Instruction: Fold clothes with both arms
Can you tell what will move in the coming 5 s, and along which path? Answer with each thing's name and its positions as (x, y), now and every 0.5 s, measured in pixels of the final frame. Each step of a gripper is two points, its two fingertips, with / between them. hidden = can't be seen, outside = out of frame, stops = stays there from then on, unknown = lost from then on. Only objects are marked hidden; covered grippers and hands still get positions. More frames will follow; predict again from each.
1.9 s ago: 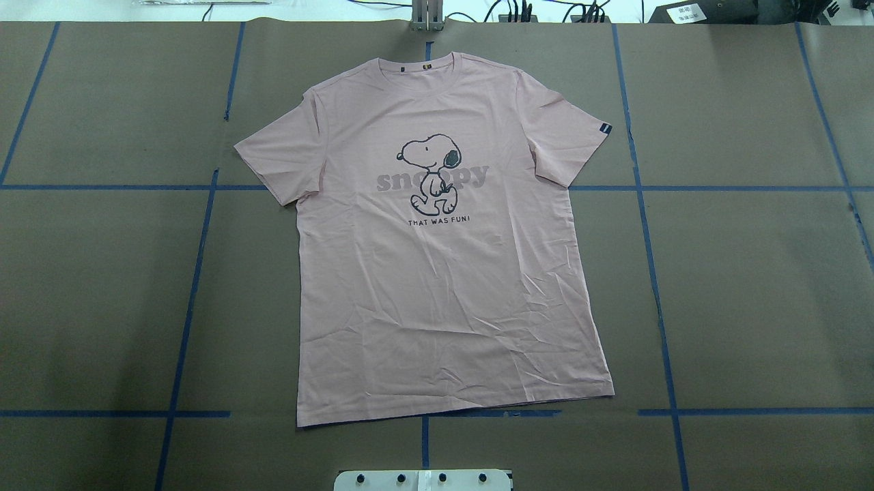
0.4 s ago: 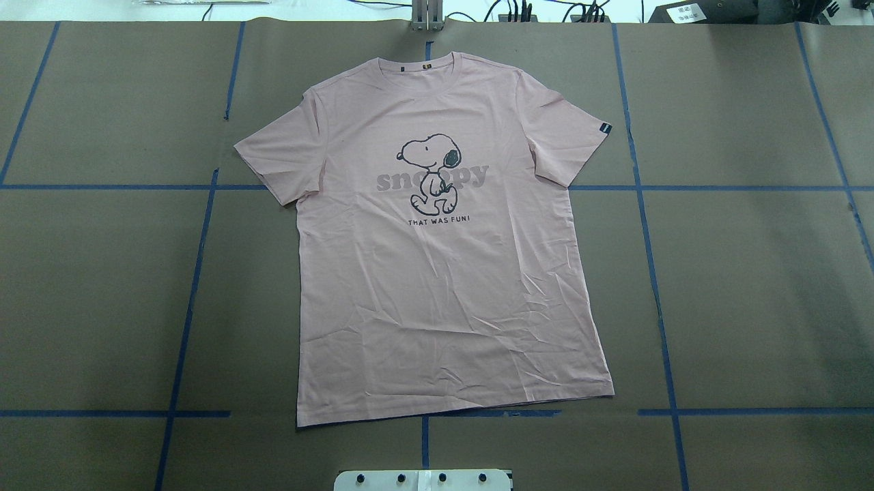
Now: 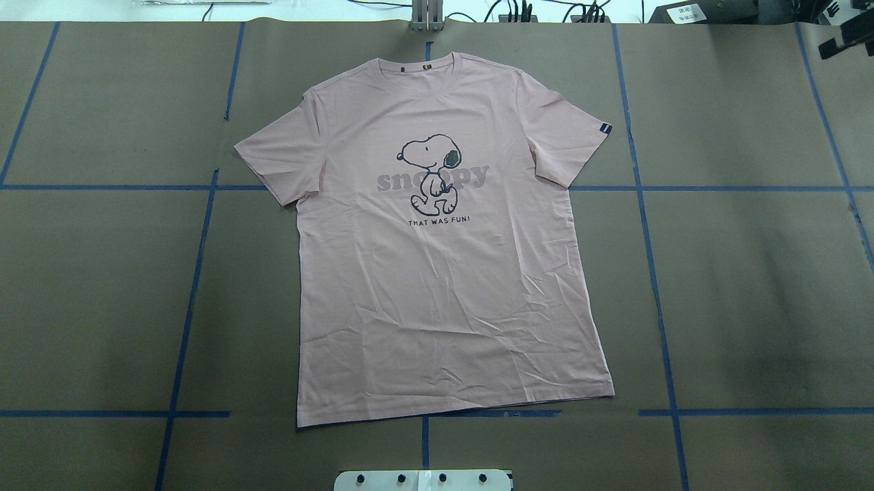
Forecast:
robot's right gripper: (822, 55)/(865, 52) (726, 34)/(774, 36) (642, 63)/(684, 66) (597, 102)/(628, 107) (595, 121)/(623, 125) (592, 121)/(617, 124) (594, 123)/(617, 125) (591, 125)/(614, 127) (597, 127)/(607, 128) (593, 119)/(594, 119) (541, 113)/(543, 113)

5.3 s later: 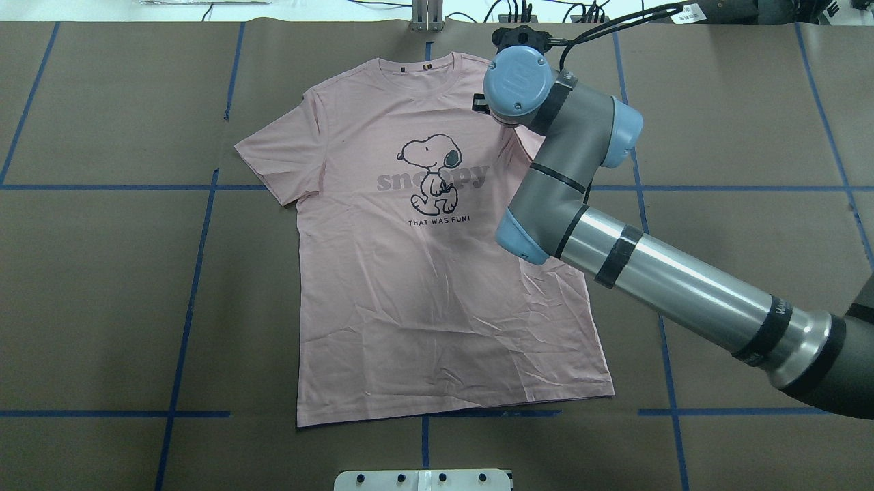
robot's left gripper: outside outside (70, 59)/(114, 78) (181, 108)/(222, 110) (220, 136)/(250, 134) (226, 143)/(252, 141) (232, 145)/(256, 143) (245, 144)/(246, 143) (257, 135)/(258, 135) (308, 130)/(308, 130) (342, 124)/(343, 124)
robot's right gripper: (508, 114)/(514, 115) (474, 103)/(513, 107) (522, 68)/(572, 69) (676, 67)/(719, 65) (722, 72)/(763, 68) stops

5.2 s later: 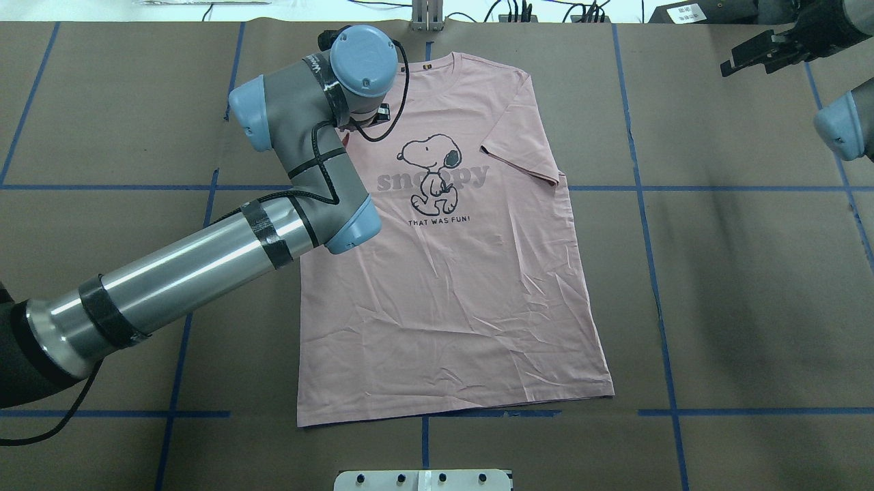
robot's left gripper: (343, 126)/(350, 126) (335, 124)/(379, 125) (316, 166)/(371, 170) (318, 267)/(374, 269) (317, 384)/(367, 378) (298, 413)/(336, 407) (296, 414)/(327, 409) (295, 414)/(325, 409) (305, 413)/(316, 411) (310, 411)/(311, 411) (312, 409)/(312, 409)
robot's right gripper: (723, 72)/(764, 69) (702, 71)/(745, 72) (632, 139)/(677, 146) (610, 274)/(658, 283) (594, 344)/(635, 354) (589, 351)/(633, 361) (589, 350)/(632, 360) (588, 350)/(632, 360) (588, 350)/(632, 360) (588, 351)/(632, 361) (593, 359)/(633, 367)

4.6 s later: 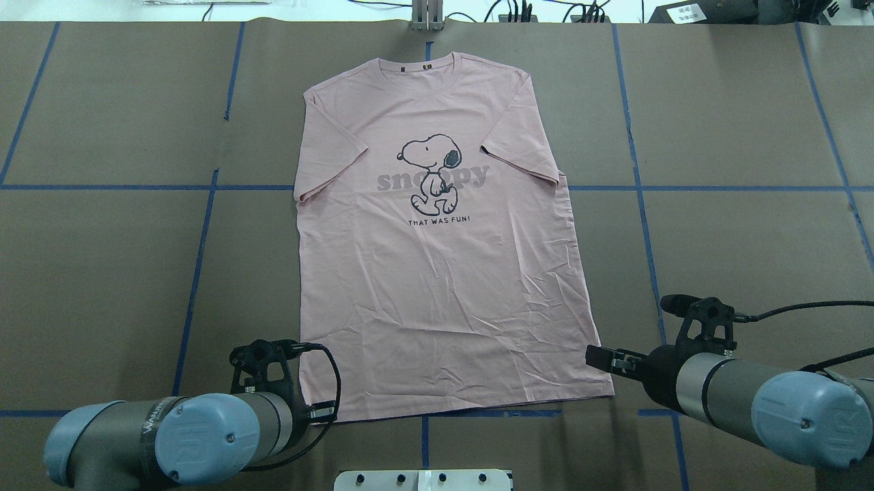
robot's left gripper: (311, 411)/(312, 411) (312, 407)/(313, 407) (311, 401)/(312, 401) (310, 399)/(311, 399) (310, 398)/(311, 398) (310, 397)/(311, 396) (310, 396)/(311, 396) (310, 392)/(311, 392) (296, 397)/(297, 397) (253, 401)/(254, 401) (242, 386)/(243, 386)
robot's right gripper: (588, 352)/(631, 362) (594, 361)/(634, 369) (587, 369)/(617, 374) (585, 379)/(614, 383) (588, 382)/(617, 386) (591, 385)/(613, 388) (600, 386)/(603, 386) (601, 384)/(602, 384) (602, 385)/(603, 386) (599, 408)/(601, 409) (610, 425)/(611, 425)

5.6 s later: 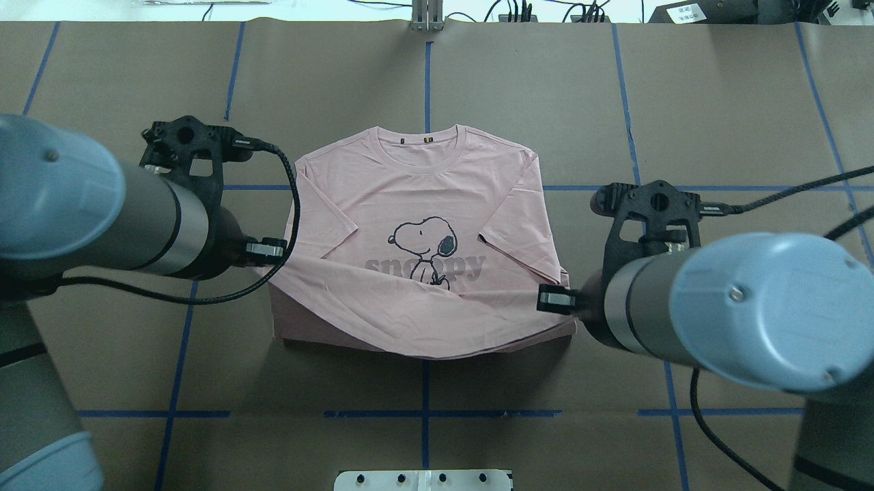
pink Snoopy T-shirt: (422, 248) (422, 238) (422, 228) (423, 220) stops
robot's left gripper: (259, 258)/(261, 258) (269, 190)/(270, 190) (275, 150)/(276, 150) (276, 127)/(287, 129) (239, 111)/(285, 127) (233, 178)/(281, 190) (257, 247)/(294, 252) (267, 263)/(303, 268) (268, 276)/(303, 282) (274, 285)/(300, 290) (287, 294)/(288, 294)
robot's right gripper: (573, 306)/(575, 307) (555, 211)/(556, 212) (542, 159)/(543, 159) (550, 122)/(556, 123) (530, 110)/(575, 113) (533, 115)/(582, 118) stops

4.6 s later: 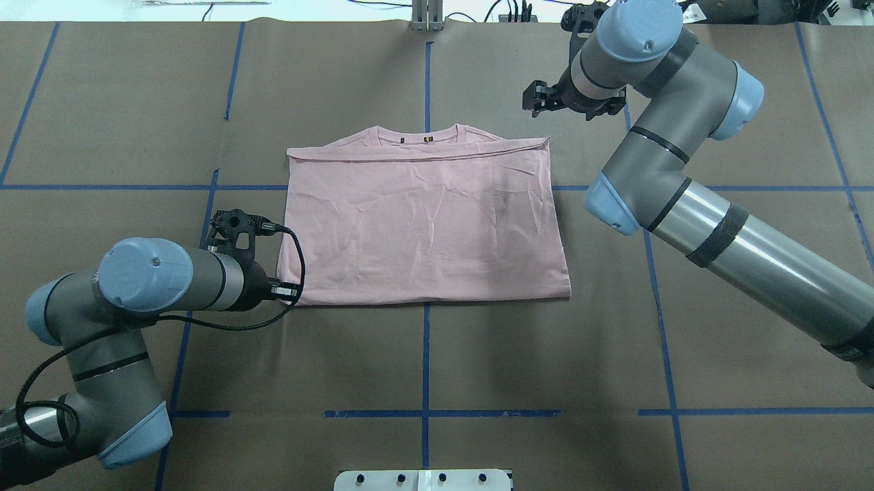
pink Snoopy T-shirt: (423, 220) (419, 222) (400, 223) (380, 204) (354, 180) (343, 167) stops
robot's left gripper: (282, 288)/(296, 290) (284, 295)/(285, 295) (249, 264)/(250, 264) (229, 165)/(230, 166) (238, 89)/(238, 89) (219, 66)/(232, 72) (191, 60)/(233, 80) (193, 60)/(234, 80) (194, 61)/(235, 81) (198, 67)/(240, 85) (199, 68)/(240, 86)
robot's right gripper: (535, 113)/(584, 116) (536, 114)/(586, 117) (536, 115)/(585, 118) (536, 116)/(585, 119) (536, 116)/(585, 119) (517, 123)/(566, 128) (452, 152)/(490, 164) (433, 179)/(464, 188) (425, 180)/(454, 188) (427, 184)/(453, 191) (428, 190)/(452, 197)

